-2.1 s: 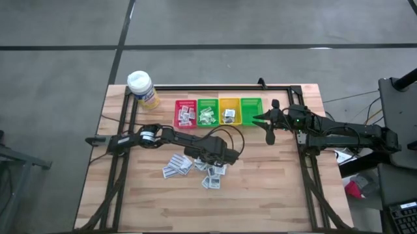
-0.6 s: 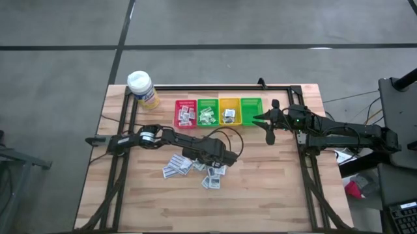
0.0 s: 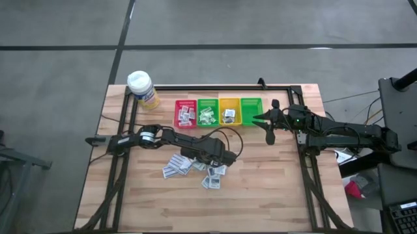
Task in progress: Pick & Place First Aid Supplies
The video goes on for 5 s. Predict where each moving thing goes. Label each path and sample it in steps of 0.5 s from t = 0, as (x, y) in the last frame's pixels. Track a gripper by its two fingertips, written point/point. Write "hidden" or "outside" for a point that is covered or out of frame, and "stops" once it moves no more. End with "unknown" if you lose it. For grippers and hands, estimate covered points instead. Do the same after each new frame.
robot's left gripper: (193, 155)/(200, 158) (193, 155)/(200, 158) (191, 155)/(199, 158) (192, 155)/(199, 158) (192, 155)/(200, 158) (192, 155)/(198, 157) (193, 155)/(196, 156) (194, 155)/(195, 156) (194, 160)/(195, 161) stops

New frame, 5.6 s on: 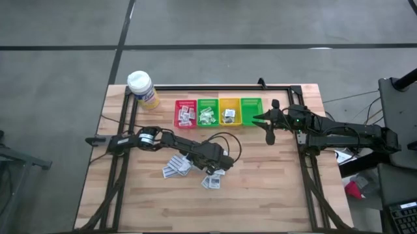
white square wipe packet: (188, 159) hidden hidden (187, 157) (187, 157) (188, 156) (190, 155) (196, 151) (209, 134) (223, 117) (227, 114)
robot's left gripper: (190, 158)/(195, 162) (188, 159)/(192, 163) (187, 160)/(191, 164) (189, 161)/(191, 163) (190, 161)/(191, 162) (191, 161)/(191, 161) (192, 160)/(192, 160) (205, 145)/(205, 145) (229, 128)/(229, 128) (227, 101)/(227, 101) (230, 106)/(230, 106)

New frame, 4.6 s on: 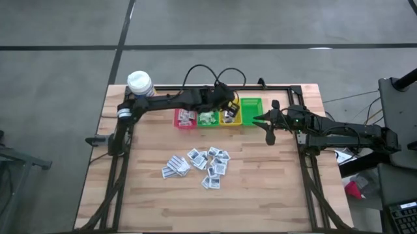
robot's left gripper: (227, 99)/(227, 99) (230, 108)/(230, 108) (230, 112)/(230, 112) (229, 112)/(229, 112) (229, 112)/(230, 112) (227, 114)/(233, 118) (208, 137)/(215, 142) (189, 146)/(195, 151) (188, 149)/(194, 154) (189, 153)/(195, 158) (190, 154)/(195, 158)

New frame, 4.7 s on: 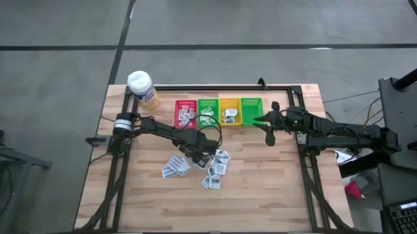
robot's left gripper: (188, 153)/(195, 158) (191, 155)/(194, 158) (190, 150)/(193, 152) (189, 150)/(192, 153) (190, 143)/(192, 150) (189, 141)/(189, 149) (194, 143)/(194, 150) (193, 147)/(192, 154) (191, 150)/(190, 156) (192, 150)/(191, 153) (191, 150)/(191, 152)

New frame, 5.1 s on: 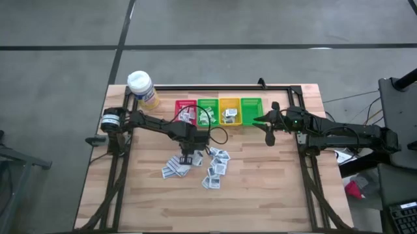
white square wipe packet: (197, 154) (198, 151) hidden hidden (227, 114) stops
robot's left gripper: (191, 150)/(191, 151) (190, 149)/(190, 149) (211, 129)/(211, 129) (230, 95)/(230, 95) (231, 97)/(231, 97) (231, 107)/(231, 107) (230, 109)/(230, 109) (230, 109)/(231, 110) (227, 100)/(233, 105) (205, 123)/(211, 129) (194, 148)/(200, 155)

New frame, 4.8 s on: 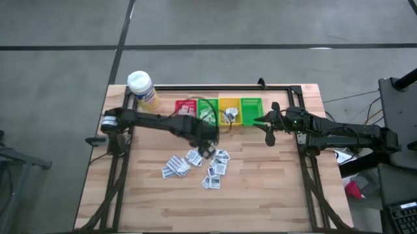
robot's left gripper: (198, 141)/(204, 147) (193, 154)/(198, 161) (192, 155)/(198, 161) (191, 155)/(197, 160) (190, 152)/(196, 158) (187, 152)/(193, 157) (186, 152)/(192, 158) (187, 153)/(191, 157) (191, 154)/(195, 157) (193, 150)/(197, 153) (190, 144)/(197, 150)

